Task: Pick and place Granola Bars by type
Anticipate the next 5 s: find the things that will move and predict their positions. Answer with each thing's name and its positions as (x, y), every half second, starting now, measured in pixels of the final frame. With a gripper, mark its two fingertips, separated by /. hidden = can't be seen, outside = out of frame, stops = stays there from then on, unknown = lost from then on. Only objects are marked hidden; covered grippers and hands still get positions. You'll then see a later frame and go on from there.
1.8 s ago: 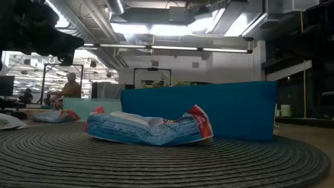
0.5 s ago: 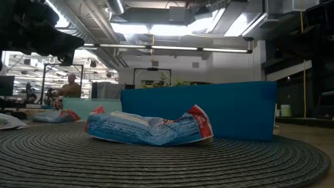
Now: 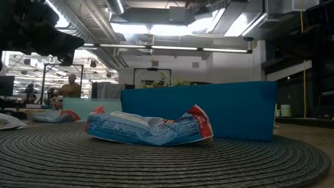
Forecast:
robot's left gripper: (83, 43)/(83, 42) (83, 43)/(83, 42) (83, 43)/(83, 42) (84, 44)/(83, 43) (89, 36)/(89, 35) (91, 21)/(91, 21) outside (121, 8)/(121, 7) (84, 50)/(84, 49) (85, 53)/(83, 46) (85, 55)/(85, 48)
robot's right gripper: (275, 36)/(273, 37) (275, 36)/(273, 37) (275, 30)/(273, 32) (275, 31)/(273, 32) (262, 36)/(261, 38) (269, 18)/(268, 20) outside outside outside stops

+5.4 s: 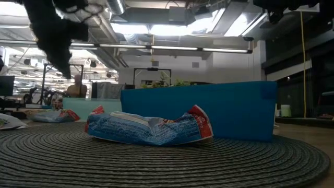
blue and red granola bar: (54, 116) (54, 116) (54, 115) (82, 86) (110, 57) (138, 28) (132, 27) (124, 35) (122, 59) (120, 84) (116, 96)
robot's left gripper: (69, 82)/(68, 78) (64, 103)/(65, 104) (65, 118)/(66, 121) (66, 120)/(66, 121) (113, 82)/(113, 81) (150, 27)/(150, 26) (141, 28)/(141, 28) (131, 35)/(131, 35) (129, 65)/(129, 65) (126, 88)/(126, 88) (118, 102)/(118, 103)
robot's right gripper: outside outside outside outside outside outside (255, 2)/(254, 4) (255, 3)/(255, 5) (256, 5)/(255, 7) (258, 11)/(257, 12) (259, 14)/(258, 16)

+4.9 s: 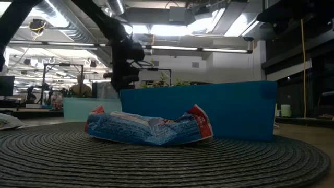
blue and red granola bar: (116, 94) (113, 104) (113, 105) hidden hidden hidden hidden hidden hidden hidden hidden
white and orange granola bar: (259, 123) (259, 123) (259, 123) (259, 123) (259, 123) (259, 123) (259, 123) (261, 123) (265, 117) (271, 83) (264, 6)
robot's left gripper: (121, 99)/(121, 99) (114, 108)/(115, 108) (114, 103)/(117, 103) (127, 64)/(130, 62) (136, 18)/(138, 14) (138, 12)/(141, 7) (139, 8)/(142, 4) stops
robot's right gripper: (259, 13)/(258, 15) (258, 15)/(258, 17) (259, 16)/(258, 17) (262, 34)/(262, 36) (257, 61)/(265, 69) (254, 90)/(271, 95) (260, 115)/(279, 115) (260, 123)/(274, 122) (270, 124)/(274, 124) (281, 87)/(284, 88) outside

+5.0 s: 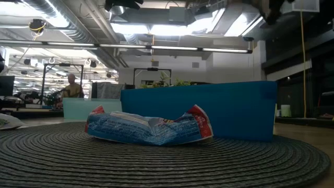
white and orange granola bar: (264, 6) (262, 2) (247, 14) (244, 51) (242, 74) hidden hidden hidden hidden hidden hidden
robot's left gripper: (140, 7)/(142, 3) (140, 6)/(143, 1) (141, 4)/outside (142, 3)/outside (144, 0)/outside (144, 0)/outside (147, 7)/(150, 2) (152, 15)/(155, 11) (153, 24)/(156, 20) (178, 45)/(180, 42) (179, 66)/(181, 64)
robot's right gripper: outside outside (250, 12)/(251, 14) (243, 52)/(245, 52) (241, 81)/(242, 81) (239, 91)/(241, 90) (241, 105)/(242, 105) (235, 93)/(239, 93) (231, 65)/(237, 68) (231, 44)/(234, 50) (229, 42)/(229, 47)

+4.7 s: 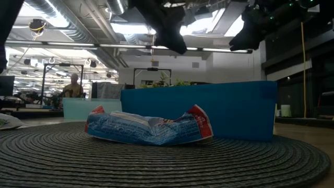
robot's left gripper: (183, 53)/(186, 50) (174, 62)/(176, 60) (159, 16)/(161, 13) outside outside outside outside outside outside outside outside
robot's right gripper: (230, 41)/(231, 47) (221, 46)/(221, 50) (189, 69)/(191, 71) (186, 100)/(189, 100) (185, 111)/(189, 110) (184, 114)/(188, 112) (184, 114)/(185, 113) (183, 112)/(183, 112) (183, 108)/(185, 107) (184, 110)/(187, 108) (186, 119)/(189, 116)

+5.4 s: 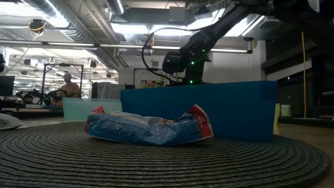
brownish granola bar: hidden hidden hidden hidden hidden hidden hidden hidden hidden (189, 45) (207, 7)
robot's right gripper: (188, 119)/(190, 116) (186, 117)/(187, 113) (187, 118)/(189, 111) (188, 119)/(191, 114) (187, 119)/(189, 116) (188, 118)/(188, 118) (179, 106)/(179, 106) (178, 95)/(178, 95) (180, 83)/(180, 83) (195, 53)/(195, 53) outside

